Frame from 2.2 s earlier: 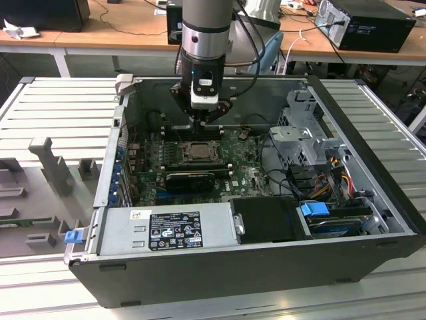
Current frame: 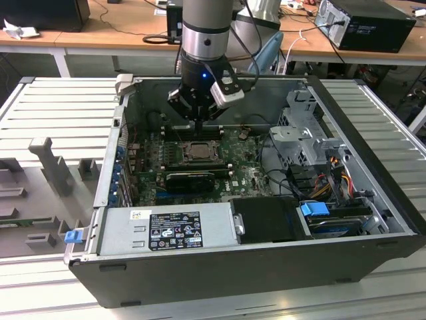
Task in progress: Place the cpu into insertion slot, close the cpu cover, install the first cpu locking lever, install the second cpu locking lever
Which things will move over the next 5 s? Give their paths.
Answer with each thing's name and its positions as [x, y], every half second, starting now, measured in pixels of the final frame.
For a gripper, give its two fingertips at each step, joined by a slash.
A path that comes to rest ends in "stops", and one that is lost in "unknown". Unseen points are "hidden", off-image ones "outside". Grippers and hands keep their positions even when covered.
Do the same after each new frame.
first metal CPU locking lever: [177, 134] [177, 134] [177, 134] [177, 134] [177, 134] [177, 134] [177, 134] [177, 134] [180, 133] [182, 133] [188, 134]
gripper: [198, 134]/[198, 134] [196, 135]/[196, 135] [187, 135]/[187, 135] [174, 136]/[174, 136] [168, 136]/[167, 136] [166, 132]/[166, 132] [166, 128]/[165, 128] [166, 127]/[166, 127] [169, 126]/[168, 126] [174, 126]/[174, 126] [186, 126]/[186, 126]

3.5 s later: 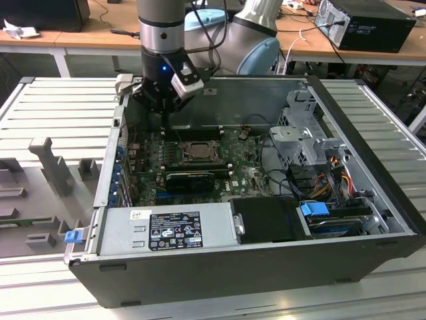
first metal CPU locking lever: [177, 134] [180, 133] [182, 133] [188, 134] [196, 136] stops
gripper: [166, 127]/[166, 127] [169, 126]/[168, 126] [174, 126]/[174, 126] [186, 126]/[186, 126] [192, 125]/[192, 125] [192, 125]/[192, 125] [195, 127]/[194, 127] [198, 130]/[198, 130] [201, 131]/[201, 131] [204, 132]/[203, 132] [204, 134]/[204, 134]

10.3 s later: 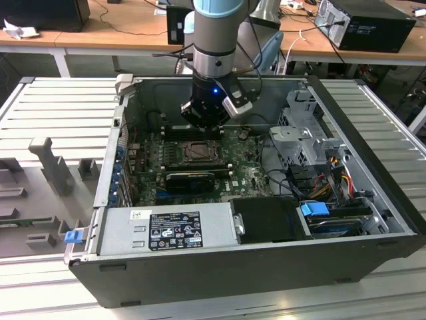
gripper: [207, 139]/[207, 139] [208, 134]/[208, 134] [208, 131]/[208, 131] [210, 139]/[209, 139] [209, 142]/[209, 142] [210, 149]/[210, 149] [209, 155]/[209, 155] [201, 156]/[200, 156] [196, 160]/[196, 160] [193, 162]/[193, 162] [187, 162]/[186, 162]

